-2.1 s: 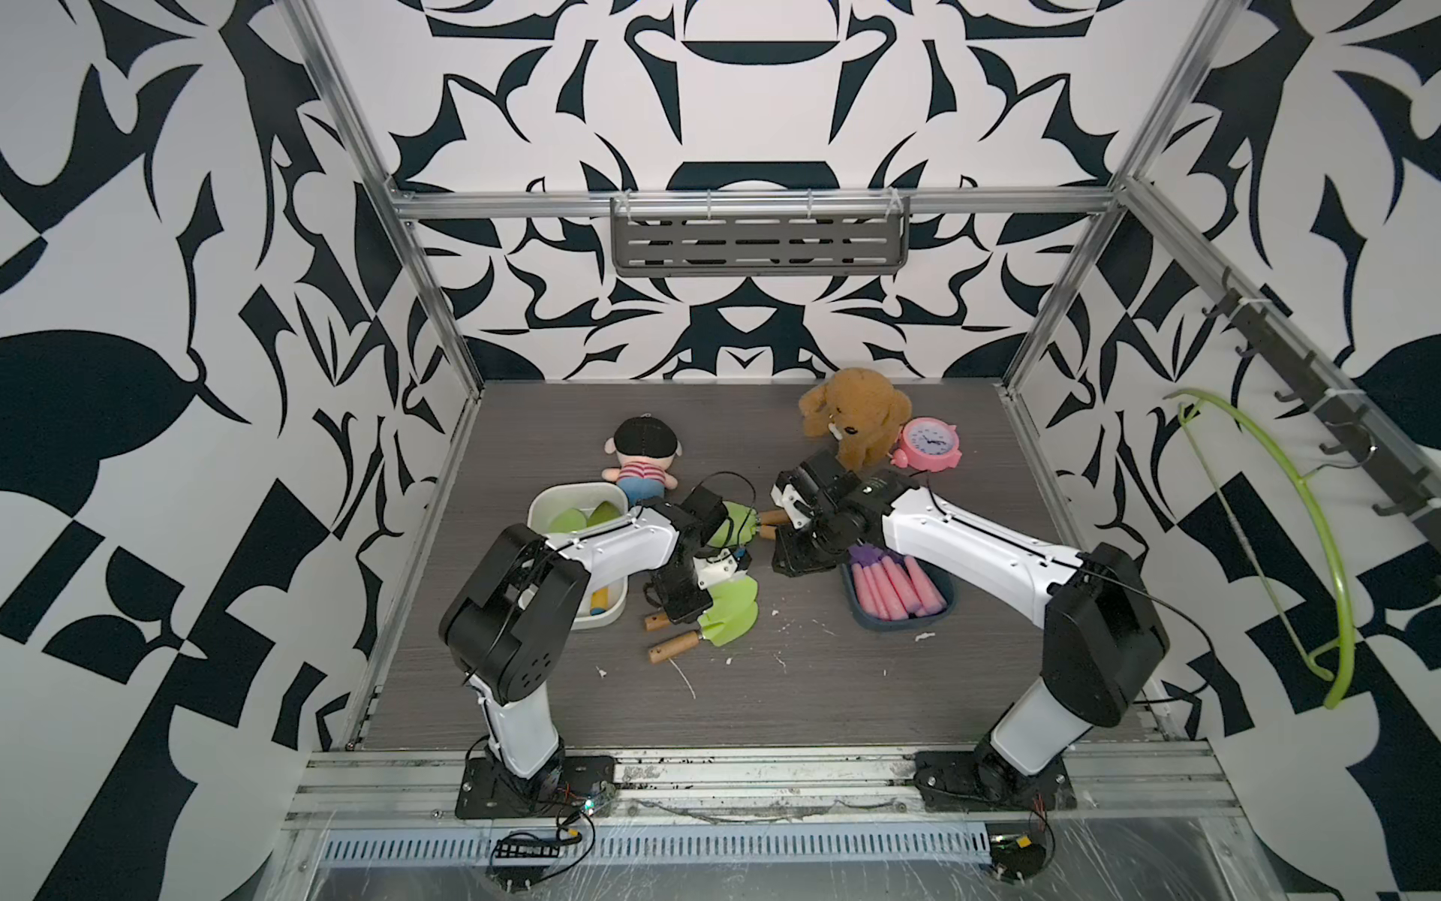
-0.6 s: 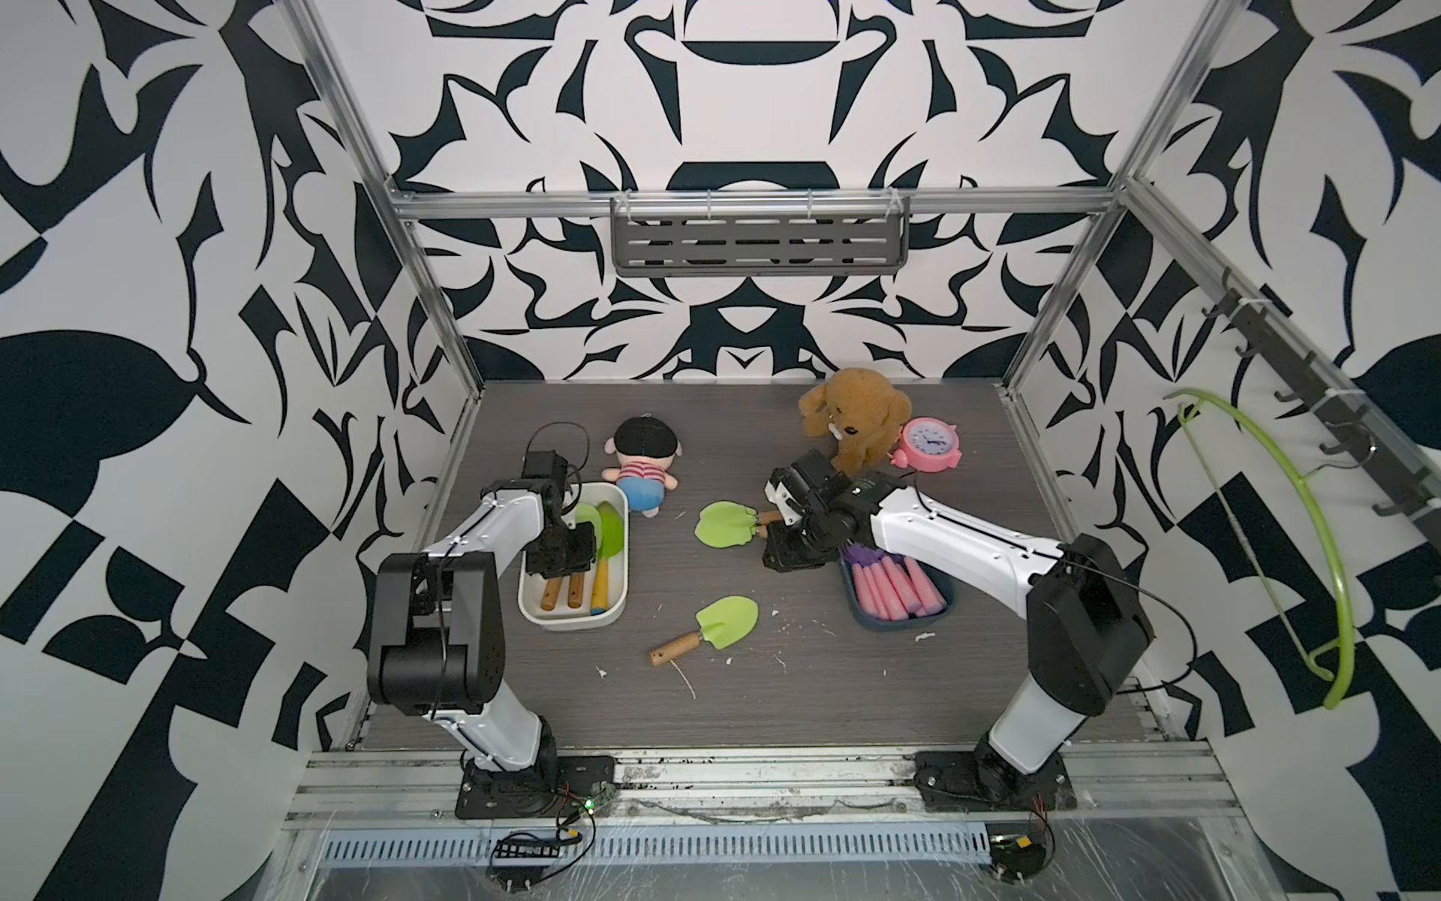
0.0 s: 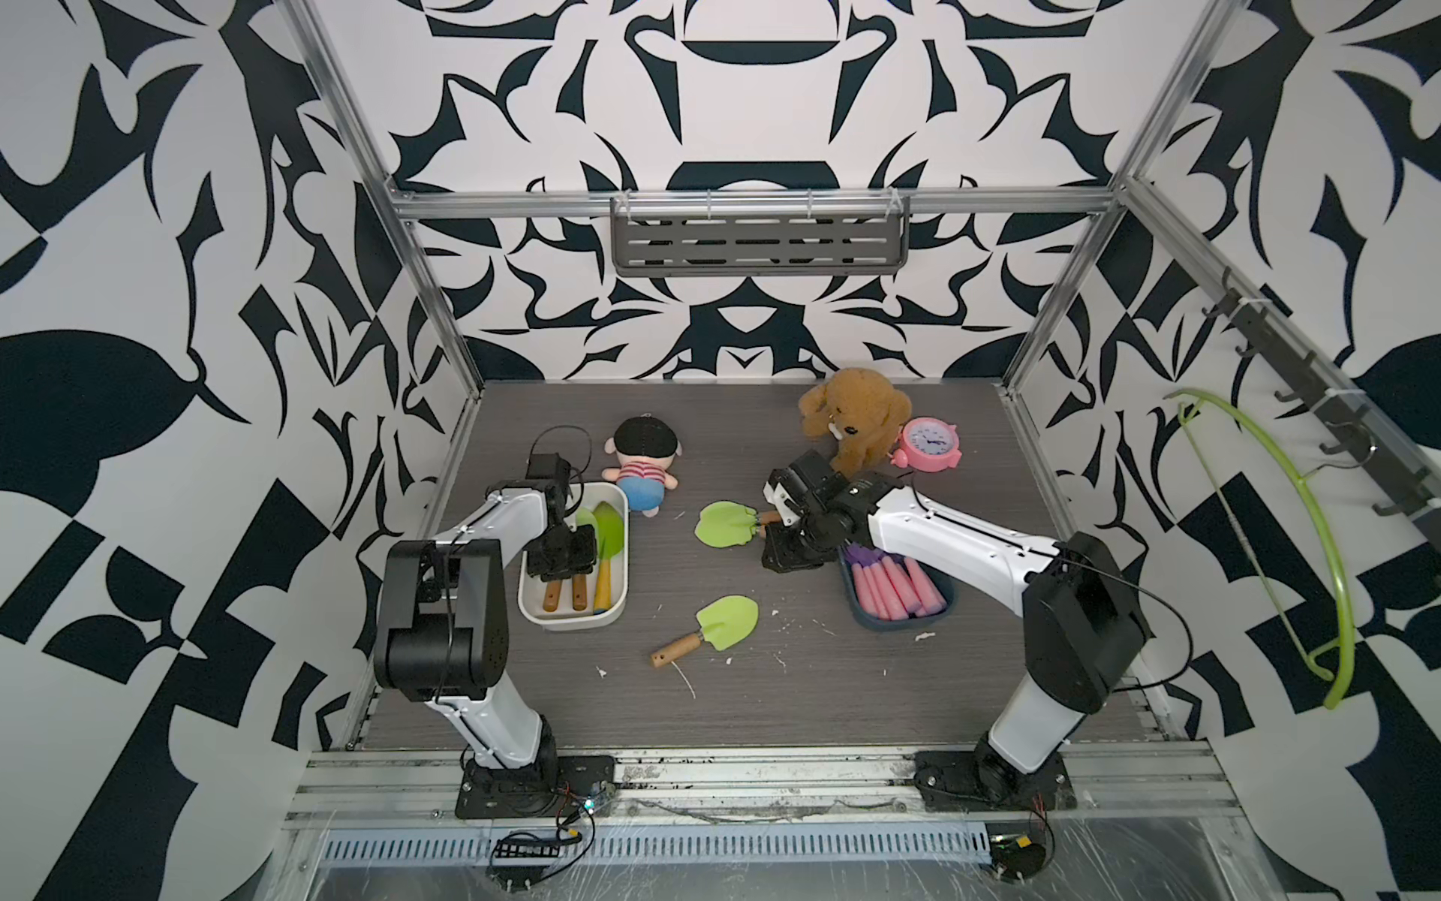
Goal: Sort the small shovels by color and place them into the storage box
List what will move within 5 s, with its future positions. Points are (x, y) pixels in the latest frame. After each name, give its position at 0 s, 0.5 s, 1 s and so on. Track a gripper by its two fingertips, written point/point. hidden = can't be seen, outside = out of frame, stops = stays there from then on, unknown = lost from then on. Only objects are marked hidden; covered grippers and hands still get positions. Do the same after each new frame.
green pointed shovel with wooden handle: (707, 628) (707, 628) (707, 628) (707, 628) (710, 615) (719, 581) (710, 520) stops
robot's left gripper: (568, 574)/(589, 570) (581, 538)/(614, 538) (664, 593)/(684, 618) (671, 628)/(686, 660) (673, 628)/(684, 651) (679, 606)/(686, 619) (686, 539)/(698, 548) (685, 538)/(697, 546) (691, 542)/(704, 548) (678, 524)/(700, 529) (695, 539)/(714, 541)
robot's right gripper: (761, 561)/(774, 559) (761, 562)/(775, 561) (771, 586)/(785, 590) (771, 581)/(784, 585) (773, 579)/(786, 583) (782, 547)/(794, 551) (765, 511)/(780, 518) (733, 493)/(746, 500) (728, 487)/(728, 487) stops

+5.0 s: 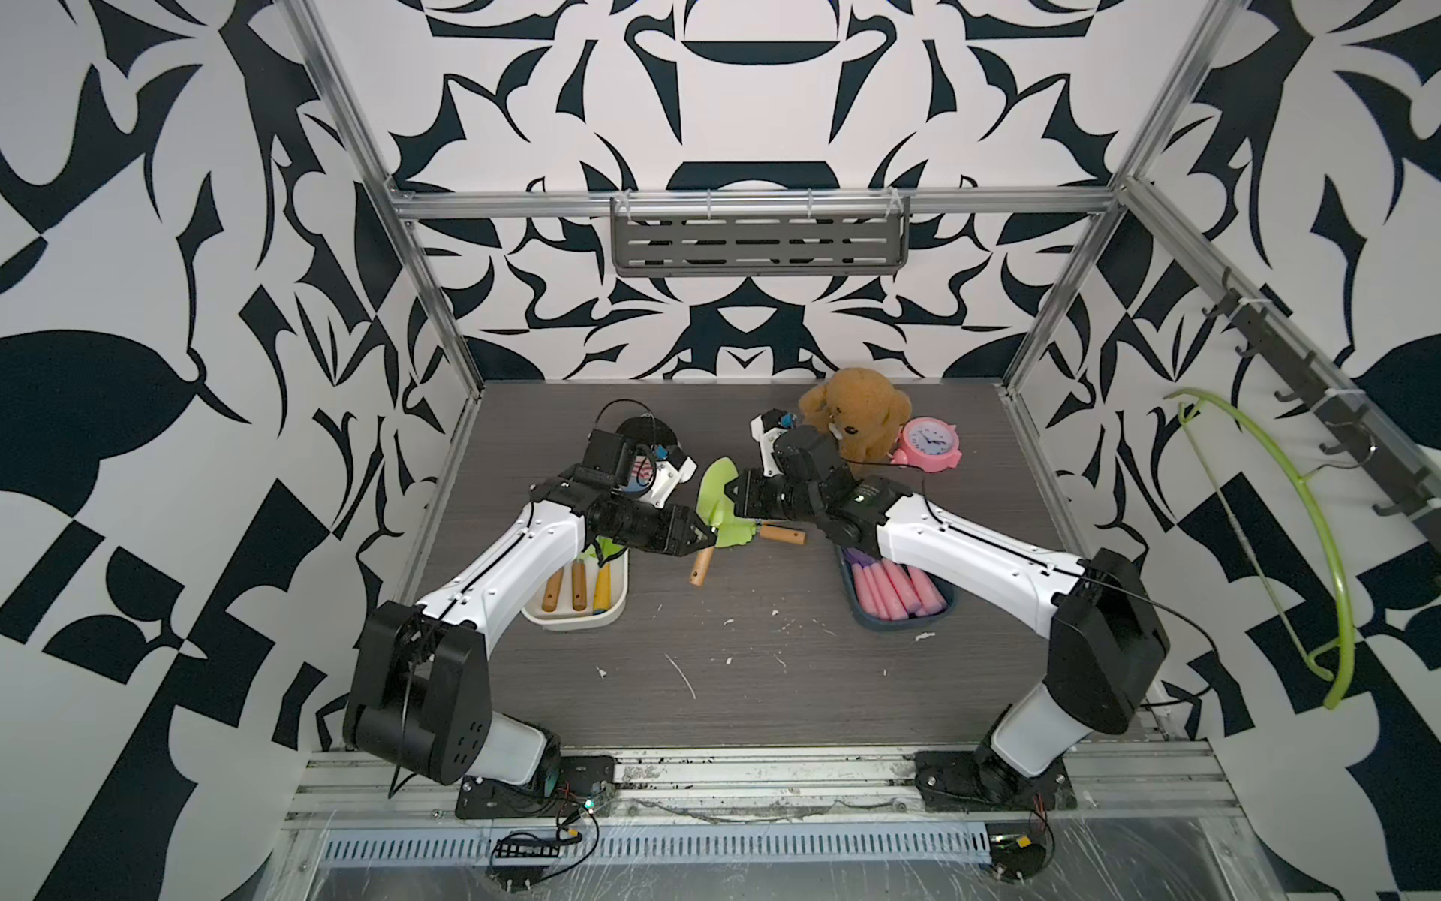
green pointed shovel with wooden handle: (712, 516) (709, 509) (696, 505) (638, 528) (592, 548) stops
robot's left gripper: (695, 539)/(714, 541) (702, 540)/(712, 541) (687, 537)/(698, 537) (583, 550)/(597, 547) (584, 569)/(597, 566) (574, 570)/(596, 565) (582, 540)/(613, 537) (629, 543)/(653, 552) stops
robot's right gripper: (727, 486)/(727, 486) (723, 479)/(723, 479) (717, 472)/(729, 473) (736, 481)/(749, 481) (740, 496)/(754, 495) (741, 496)/(754, 496) (744, 501)/(758, 497) (778, 509)/(789, 500) (782, 541)/(791, 529) stops

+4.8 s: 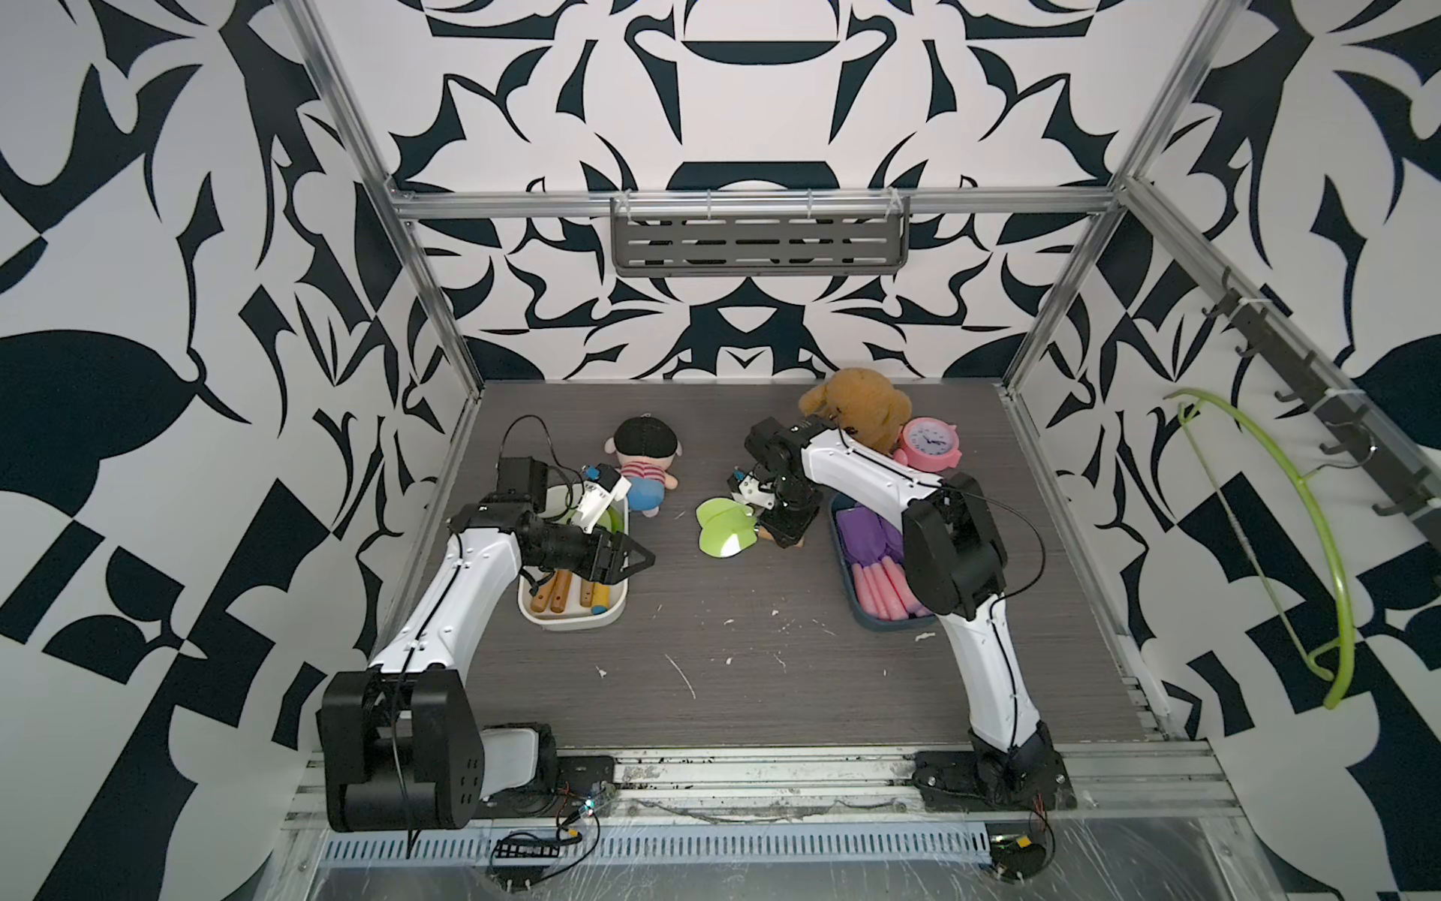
green pointed shovel with wooden handle: (745, 532) (745, 528) (736, 533) (757, 530) (766, 549) (748, 553) (740, 559) (733, 564) (729, 568) stops
green broad shovel with wooden handle: (743, 514) (741, 504) (741, 506) (721, 524) (687, 509) stops
robot's left gripper: (629, 551)/(652, 560) (629, 551)/(652, 559) (629, 551)/(652, 559) (630, 551)/(652, 559) (636, 550)/(656, 558) (649, 521)/(657, 547) (661, 522)/(660, 561) (672, 519)/(671, 556) (681, 554)/(679, 564) (677, 568)/(676, 570) (674, 572)/(673, 574)
robot's right gripper: (776, 542)/(785, 529) (771, 543)/(782, 529) (777, 558)/(784, 549) (784, 552)/(792, 544) (799, 586)/(809, 581) (774, 590)/(781, 588) (768, 597)/(773, 595) (768, 601)/(772, 600) (767, 594)/(771, 593) (770, 564)/(779, 560) (737, 593)/(746, 588)

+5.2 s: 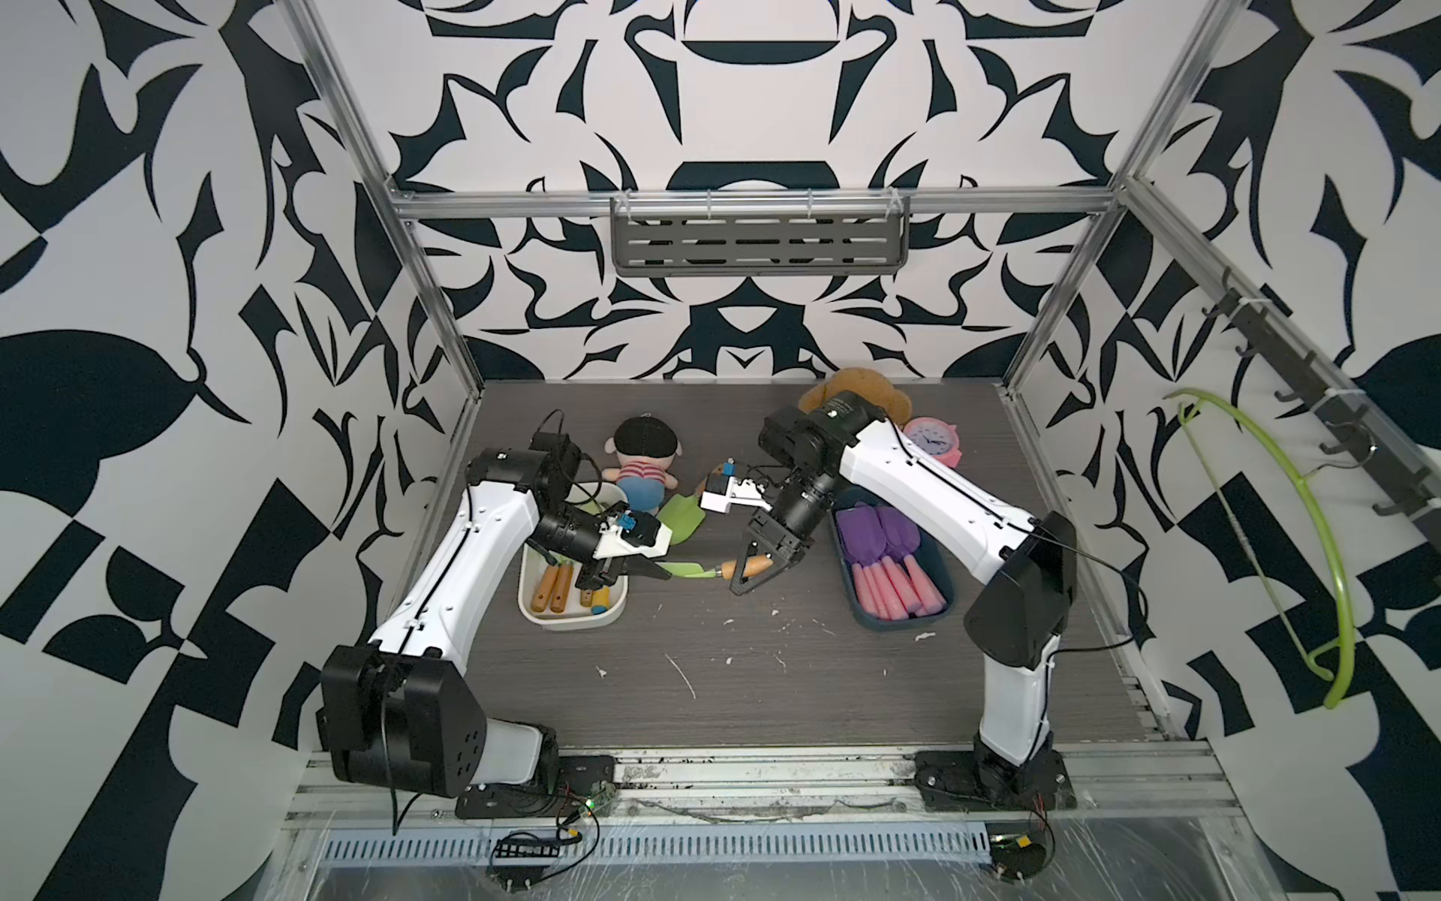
green pointed shovel with wooden handle: (714, 570) (718, 554) (725, 526) (698, 530) (663, 533) (603, 549) stops
robot's left gripper: (670, 575)/(670, 576) (675, 534)/(671, 583) (592, 509)/(632, 526) (511, 537)/(556, 510) (547, 549)/(586, 517) (519, 542)/(555, 504) (517, 544)/(551, 503) (518, 540)/(552, 501) (522, 539)/(555, 500) (558, 523)/(594, 497) (604, 522)/(644, 514)
robot's right gripper: (733, 596)/(736, 594) (749, 579)/(756, 574) (725, 555)/(736, 550) (691, 567)/(702, 563) (659, 559)/(671, 555) (604, 567)/(616, 565) (592, 576)/(605, 574) (573, 575)/(594, 572) (568, 573)/(588, 570) (599, 537)/(622, 533) (698, 502)/(718, 500)

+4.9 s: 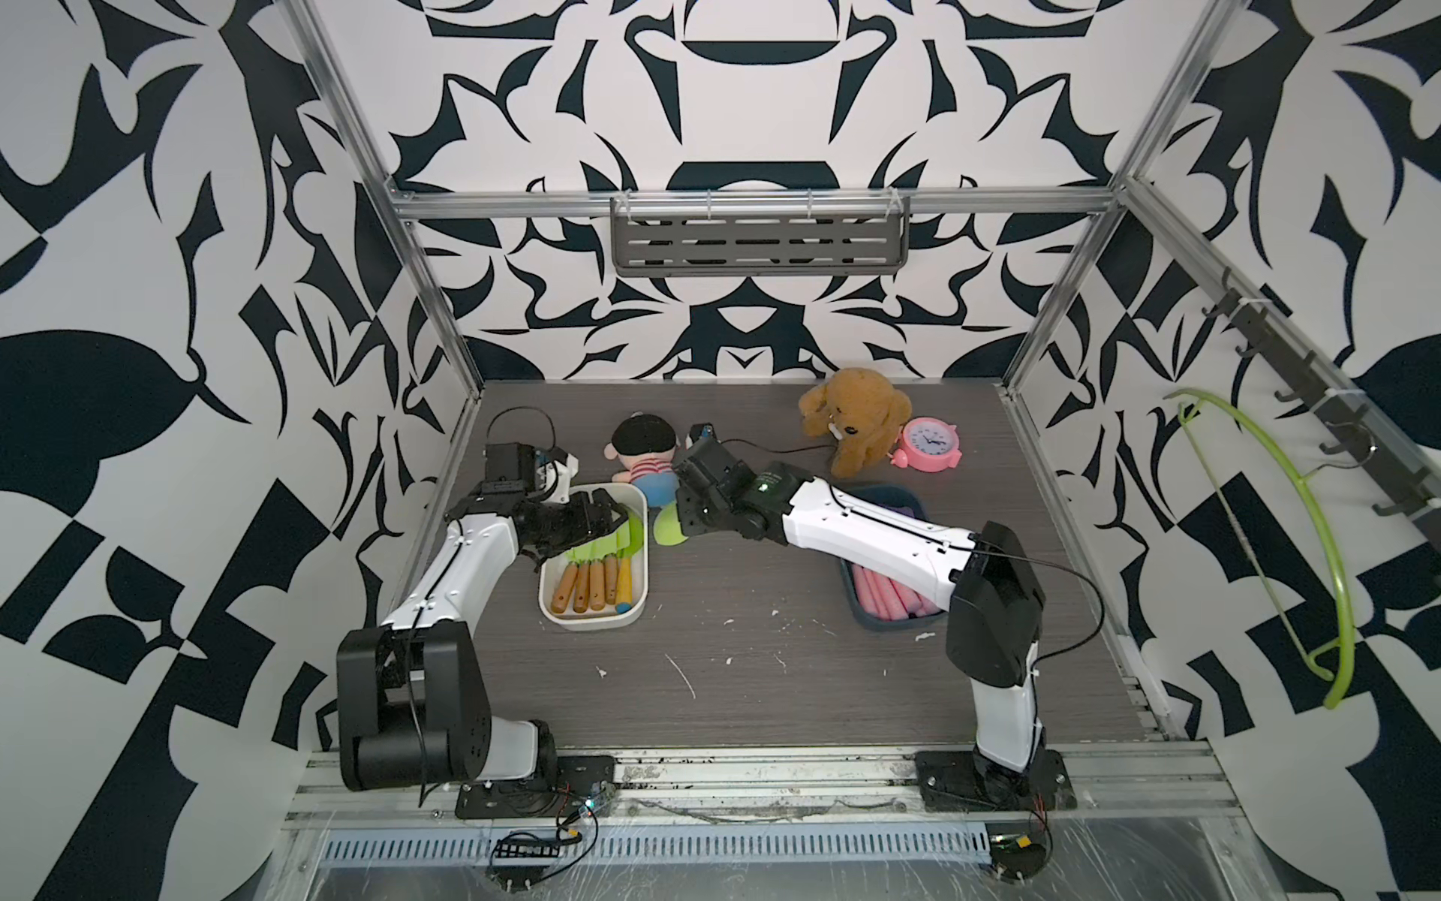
green broad shovel with wooden handle: (687, 509) (687, 509) (687, 509) (693, 533) (699, 557) (705, 581) (703, 590) stops
robot's left gripper: (589, 532)/(627, 516) (672, 477)/(706, 494) (694, 471)/(719, 492) (702, 489)/(711, 497) (730, 501)/(738, 508) (725, 571)/(724, 581) (723, 589)/(720, 601) (722, 594)/(718, 605) (725, 598)/(720, 610) (725, 598)/(720, 610) (700, 546)/(696, 583)
robot's right gripper: (679, 503)/(700, 500) (758, 511)/(778, 509) (790, 523)/(811, 521) (800, 522)/(821, 520) (824, 497)/(853, 492) (790, 559)/(803, 530) (769, 622)/(764, 590) (768, 621)/(761, 587) (763, 597)/(758, 561) (745, 594)/(741, 578) (746, 586)/(746, 571)

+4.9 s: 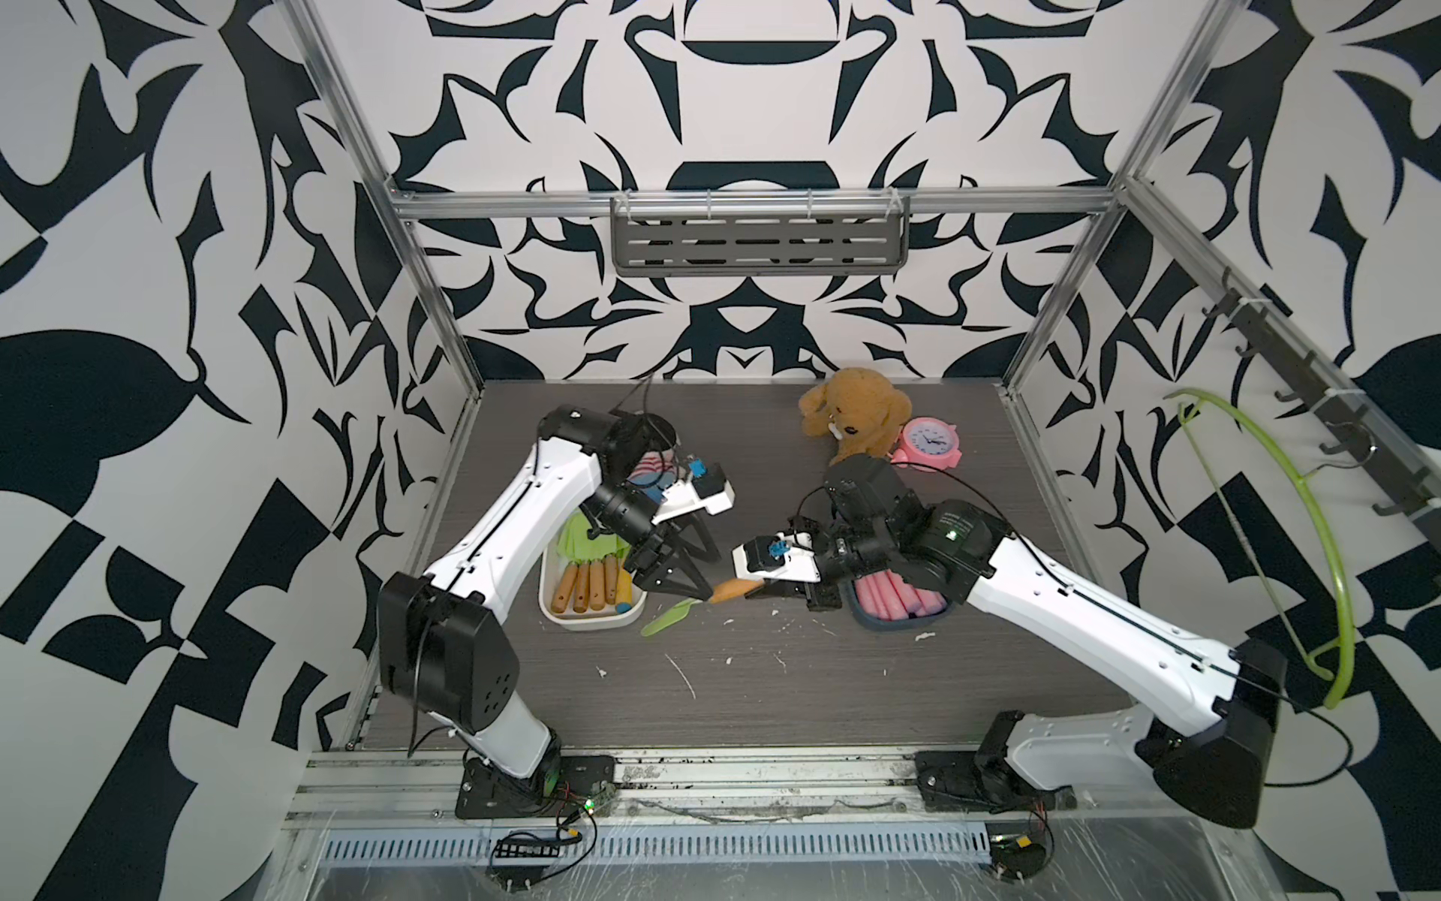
green broad shovel with wooden handle: (700, 604) (709, 574) (705, 557) (701, 548) (695, 564) (699, 577) (707, 581) (716, 585) (716, 557) (714, 521) (707, 515)
robot's left gripper: (716, 561)/(707, 597) (665, 543)/(669, 583) (652, 549)/(663, 578) (668, 559)/(668, 560) (648, 576)/(648, 579) (655, 584)/(655, 587) (662, 588)/(662, 590) (663, 580)/(665, 592) (656, 501)/(669, 515) (668, 492)/(675, 496) (681, 498)/(681, 498)
robot's right gripper: (746, 590)/(744, 574) (745, 566)/(750, 558) (750, 551)/(755, 546) (755, 531)/(760, 525) (760, 548)/(771, 528) (707, 585)/(717, 563) (688, 563)/(695, 546) (693, 562)/(693, 561) (730, 522)/(730, 522) (726, 494)/(726, 494) (715, 495)/(719, 492)

